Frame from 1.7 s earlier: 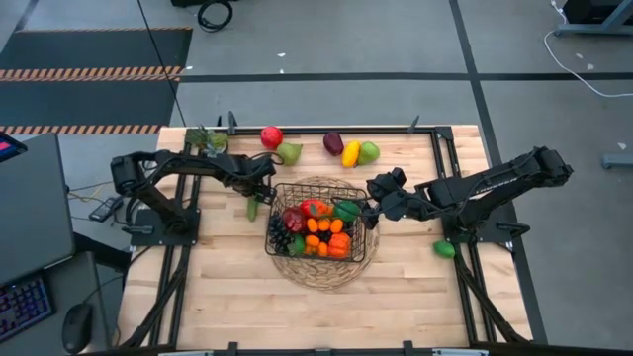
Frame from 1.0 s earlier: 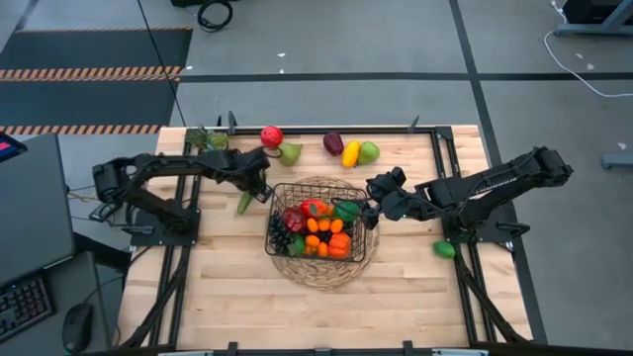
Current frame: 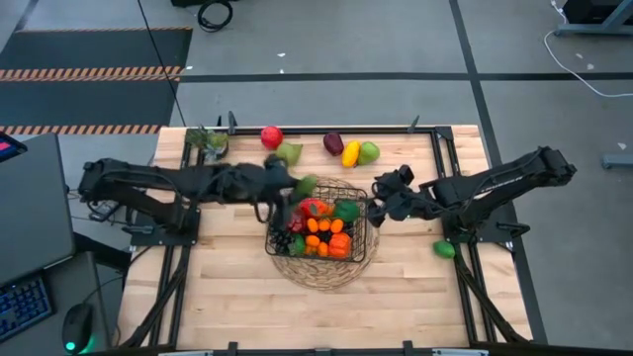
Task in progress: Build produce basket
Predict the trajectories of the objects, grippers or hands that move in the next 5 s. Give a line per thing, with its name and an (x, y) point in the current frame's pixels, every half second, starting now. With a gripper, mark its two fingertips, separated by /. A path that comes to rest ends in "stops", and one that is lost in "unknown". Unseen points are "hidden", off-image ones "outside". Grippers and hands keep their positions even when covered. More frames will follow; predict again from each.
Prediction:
green cucumber: (295, 195) (311, 210) (327, 225) (333, 232) (336, 235) (336, 235) (336, 236) (333, 236) stops
robot's left gripper: (308, 185)/(311, 195) (329, 203)/(331, 214) (336, 199)/(338, 215) (336, 196)/(339, 217) (330, 190)/(334, 211) (301, 173)/(307, 192) (292, 179)/(297, 193) (292, 180)/(297, 192) (280, 176)/(286, 188) (279, 187)/(284, 198) (271, 192)/(276, 203)
robot's right gripper: (361, 197)/(375, 179) (374, 202)/(386, 182) (376, 195)/(390, 176) (376, 194)/(389, 176) (371, 201)/(383, 181) (347, 231)/(353, 207) (351, 221)/(358, 198) (341, 241)/(344, 218) (343, 234)/(348, 212) (340, 216)/(349, 195) (342, 209)/(352, 189)

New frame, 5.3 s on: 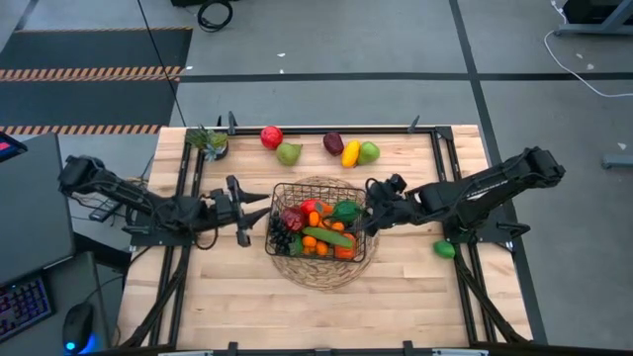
green cucumber: (328, 236) (335, 235) (340, 235) (342, 238) (344, 241) (342, 240) (341, 239) (338, 238) (334, 236) (334, 240) (332, 242)
black wire produce basket: (316, 223) (326, 220) (333, 221) (334, 227) (333, 233) (329, 234) (325, 235) (324, 232) stops
robot's right gripper: (357, 209)/(370, 190) (377, 213)/(391, 197) (385, 211)/(403, 197) (374, 227)/(392, 216) (374, 229)/(379, 224) (361, 216)/(362, 216) (357, 209)/(358, 209) (359, 209)/(359, 208) (362, 213)/(362, 213) (363, 220)/(364, 220) (362, 222)/(367, 222)

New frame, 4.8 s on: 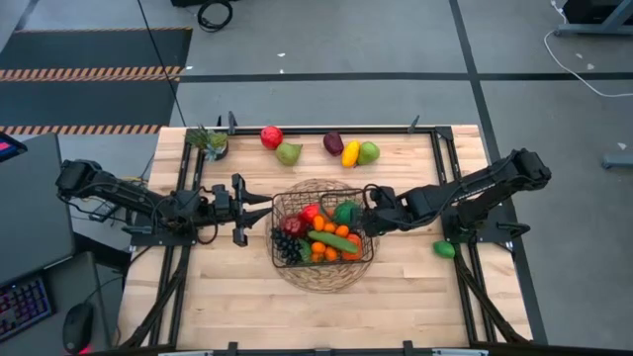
robot's right gripper: (363, 221)/(366, 221) (362, 225)/(369, 222) (393, 223)/(400, 217) (423, 242)/(430, 232) (440, 258)/(448, 238) (443, 264)/(452, 245) (445, 261)/(453, 243) (440, 259)/(450, 242) (441, 261)/(447, 252) (437, 252)/(445, 243) (397, 227)/(405, 217)

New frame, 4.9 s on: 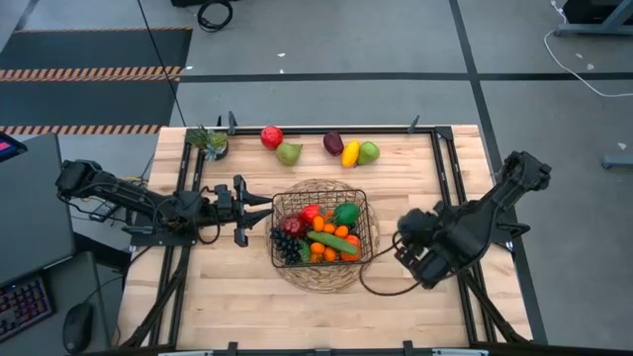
robot's left gripper: (274, 201)/(275, 210) (274, 200)/(274, 209) (273, 200)/(274, 209) (274, 201)/(275, 210) (275, 181)/(277, 189) (278, 175)/(281, 184) (273, 161)/(278, 170) (260, 144)/(267, 152) stops
robot's right gripper: (404, 233)/(413, 224) (362, 217)/(368, 206) (334, 211)/(339, 199) (331, 209)/(340, 189) (333, 167)/(344, 150) (362, 140)/(375, 126) (366, 153)/(377, 140) (363, 158)/(373, 145) (363, 156)/(374, 143) (367, 142)/(376, 133) (371, 133)/(376, 128)

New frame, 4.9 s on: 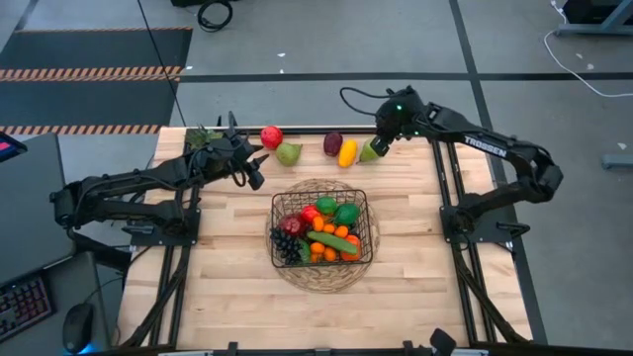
green pear: (371, 150) (368, 148) (366, 146) (372, 145) (374, 132) (362, 167) (349, 198) (348, 220) (350, 226) stops
robot's right gripper: (372, 132)/(376, 127) (366, 150)/(376, 139) (362, 151)/(372, 139) (367, 150)/(374, 140) (367, 135)/(375, 125) (358, 167)/(361, 154) (346, 204)/(349, 190) (339, 213)/(346, 194) (348, 162)/(361, 144) (351, 141)/(363, 126) (347, 151)/(357, 140)

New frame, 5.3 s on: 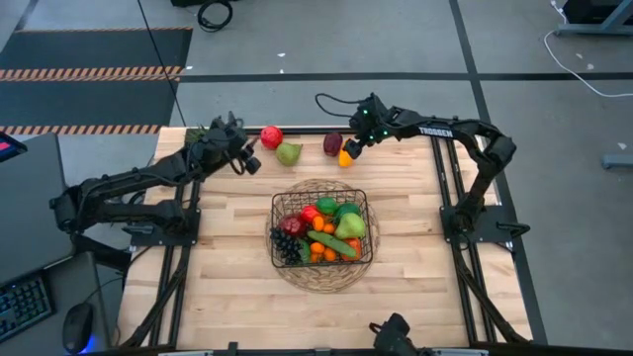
yellow mango: (347, 153) (347, 153) (347, 153) (350, 152) (351, 152) (351, 152) (351, 150) (351, 150) (344, 154) (340, 182) (343, 202)
robot's left gripper: (253, 130)/(259, 137) (245, 101)/(253, 108) (245, 95)/(254, 101) (246, 96)/(254, 102) (241, 87)/(250, 94) (239, 87)/(247, 94) (240, 90)/(249, 97) (241, 92)/(249, 99) (241, 93)/(250, 100) (242, 97)/(251, 104) (244, 102)/(252, 109)
robot's right gripper: (343, 149)/(355, 139) (345, 147)/(359, 139) (344, 148)/(358, 141) (348, 149)/(362, 142) (346, 149)/(360, 145) (344, 151)/(359, 147) (346, 150)/(357, 145) (344, 144)/(353, 139) (338, 148)/(342, 140) (336, 187)/(338, 176) (339, 203)/(341, 189)

